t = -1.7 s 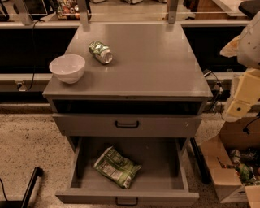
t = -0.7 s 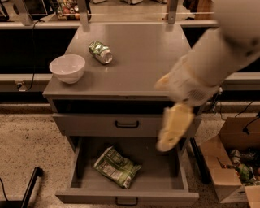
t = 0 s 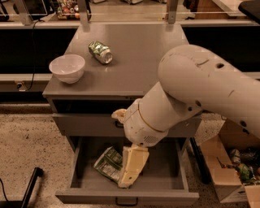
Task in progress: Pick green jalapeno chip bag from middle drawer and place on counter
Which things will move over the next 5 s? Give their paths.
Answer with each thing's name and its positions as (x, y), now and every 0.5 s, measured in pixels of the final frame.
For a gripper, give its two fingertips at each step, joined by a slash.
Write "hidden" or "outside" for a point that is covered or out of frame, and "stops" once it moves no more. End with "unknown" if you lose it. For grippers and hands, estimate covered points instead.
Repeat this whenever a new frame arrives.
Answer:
robot gripper with yellow fingers: (123, 186)/(113, 115) (119, 174)/(118, 114) (119, 171)/(122, 116) (120, 171)/(126, 118) (121, 171)/(127, 119) (122, 183)/(131, 137) (122, 187)/(132, 149) (122, 189)/(133, 153) (121, 191)/(133, 147) (118, 189)/(131, 144) (115, 184)/(128, 143)

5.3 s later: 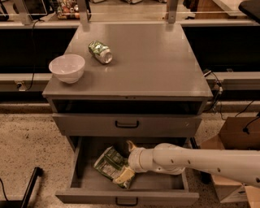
green jalapeno chip bag: (117, 167) (117, 167) (117, 167) (117, 167) (117, 167) (117, 167) (117, 168) (116, 173) stops
robot gripper with yellow fingers: (115, 182)/(128, 141) (110, 180)/(124, 142) (107, 180)/(121, 143) (108, 178)/(122, 144) (108, 177)/(124, 145) (110, 175)/(124, 147) (114, 170)/(121, 154) (116, 166)/(119, 159) (117, 163)/(118, 160) (117, 162)/(118, 159) (118, 161)/(119, 159)

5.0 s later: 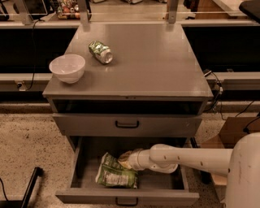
green jalapeno chip bag: (116, 173) (117, 173) (116, 174) (116, 174) (116, 174) (116, 173) (117, 172) (117, 172) (117, 173) (114, 171) (108, 162)
robot gripper with yellow fingers: (118, 161)/(119, 159) (119, 162)/(120, 159) (116, 168)/(122, 153) (115, 176)/(128, 145) (115, 180)/(128, 147) (115, 181)/(126, 151) (117, 177)/(123, 157) (117, 171)/(121, 159) (116, 169)/(119, 161) (113, 166)/(116, 160) (108, 158)/(110, 152)

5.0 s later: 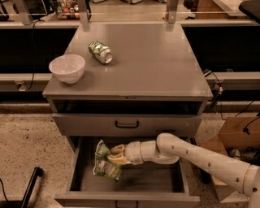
green jalapeno chip bag: (108, 162) (108, 164) (109, 171) (113, 185) (106, 179) (97, 162) (93, 136) (99, 132) (115, 115) (128, 84) (134, 56)
robot gripper with yellow fingers: (108, 158)/(110, 152) (109, 160)/(110, 154) (109, 166)/(110, 161) (114, 178)/(114, 171) (108, 171)/(107, 163) (99, 153)/(99, 145) (95, 127)/(95, 118) (101, 124)/(101, 115) (118, 108)/(119, 99) (132, 78)/(134, 69) (137, 51)/(140, 43)

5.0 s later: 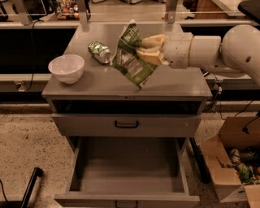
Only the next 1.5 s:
green jalapeno chip bag: (134, 56) (136, 50) (137, 52) (140, 55)
robot gripper with yellow fingers: (137, 51)/(140, 43) (141, 46)/(145, 39) (143, 48)/(147, 41) (136, 55)/(154, 36)

